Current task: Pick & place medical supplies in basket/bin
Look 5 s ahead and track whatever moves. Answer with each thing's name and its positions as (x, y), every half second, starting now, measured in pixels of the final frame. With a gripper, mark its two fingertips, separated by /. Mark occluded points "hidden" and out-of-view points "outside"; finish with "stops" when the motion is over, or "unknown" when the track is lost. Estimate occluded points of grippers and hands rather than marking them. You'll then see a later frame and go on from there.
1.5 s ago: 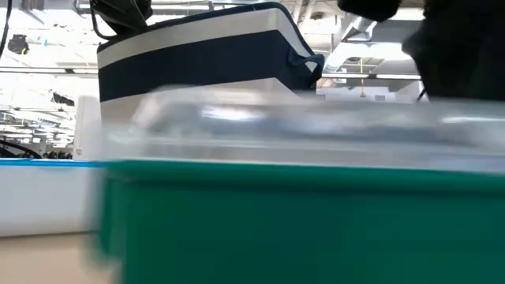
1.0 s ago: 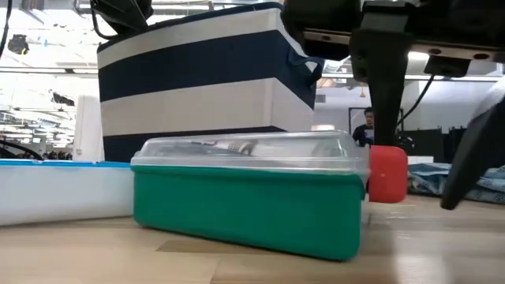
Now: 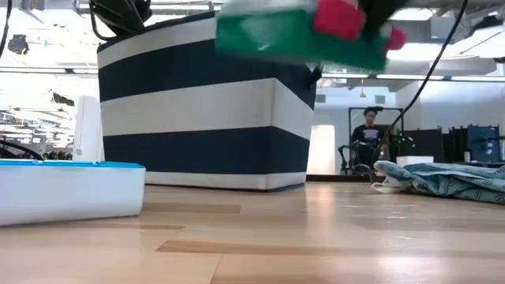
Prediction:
robot's left gripper: (142, 29)/(131, 15) (130, 1)/outside outside outside outside outside outside outside (112, 11)/outside (62, 81)/(50, 60) (32, 115)/(21, 93)
robot's right gripper: (349, 44)/(349, 44) outside (243, 18)/(243, 18) (229, 109)/(229, 110) (242, 147)/(243, 147) (239, 152)/(242, 153) (252, 116)/(254, 119) (262, 37)/(264, 44) outside outside (135, 25)/(131, 42)

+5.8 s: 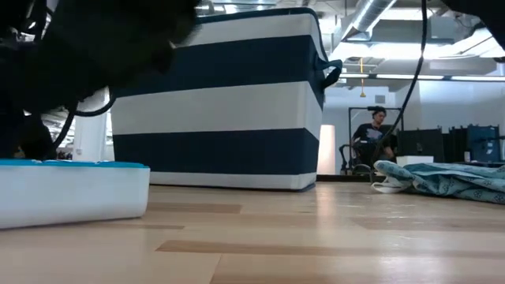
white box with blue lid: (58, 193) (53, 193) (43, 192) (34, 192) (43, 193) (53, 193) (47, 189) (43, 186) (43, 186) (44, 187) (43, 190)
robot's left gripper: outside outside (1, 158)/outside (1, 158)/outside outside (6, 124)/outside outside outside (17, 138)/(6, 120) (9, 164)/(8, 155) (4, 181)/(2, 169)
robot's right gripper: (25, 95)/(37, 105) (16, 172)/(33, 172) outside/(5, 164) outside/(5, 160) (80, 192)/(73, 157) (82, 199)/(83, 158) (124, 190)/(127, 159) (132, 196)/(133, 163) (132, 192)/(135, 159) (129, 182)/(132, 145) (8, 153)/(25, 138)

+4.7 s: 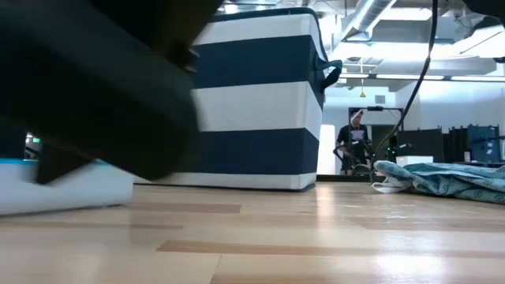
white box with blue lid: (45, 187) (41, 192) (45, 192) (45, 191) (45, 190) (42, 171) (40, 159) (42, 143) (75, 90) (162, 0) hidden
robot's left gripper: (13, 171)/(14, 162) (1, 181)/outside (2, 182)/outside outside (13, 170)/(7, 161) outside outside outside outside (65, 34)/(65, 34) (87, 13)/(87, 13)
robot's right gripper: (60, 172)/(78, 136) (17, 163)/(20, 161) (34, 181)/(46, 153) (55, 206)/(66, 154) (61, 197)/(71, 147) (71, 194)/(78, 145) (63, 187)/(73, 139) (85, 151)/(87, 124) (114, 121)/(113, 98) outside outside

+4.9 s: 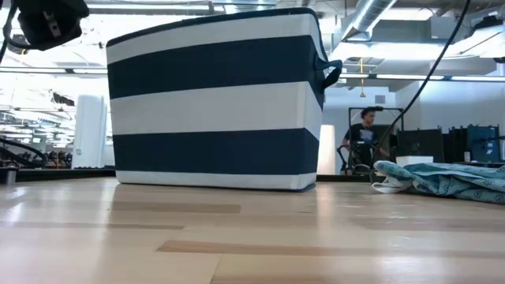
robot's left gripper: (87, 13)/(87, 13) (85, 14)/(85, 14) (83, 16)/(83, 16) (84, 17)/(84, 17) (85, 16)/(85, 16) (99, 39)/(99, 39) outside (97, 2)/(97, 2) (95, 14)/(95, 14) (98, 35)/(98, 35) (101, 44)/(101, 44)
robot's right gripper: outside (230, 70)/(232, 68) (226, 136)/(225, 130) (230, 113)/(229, 107) (250, 35)/(250, 29) outside outside outside outside/(366, 19) (395, 22)/(378, 45) (396, 51)/(381, 71)

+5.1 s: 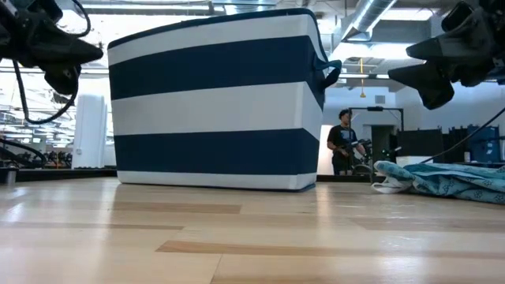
robot's left gripper: (101, 51)/(101, 51) (84, 34)/(84, 34) outside (87, 34)/(87, 34) stops
robot's right gripper: (397, 54)/(382, 73) (399, 66)/(385, 81) (400, 79)/(385, 92) stops

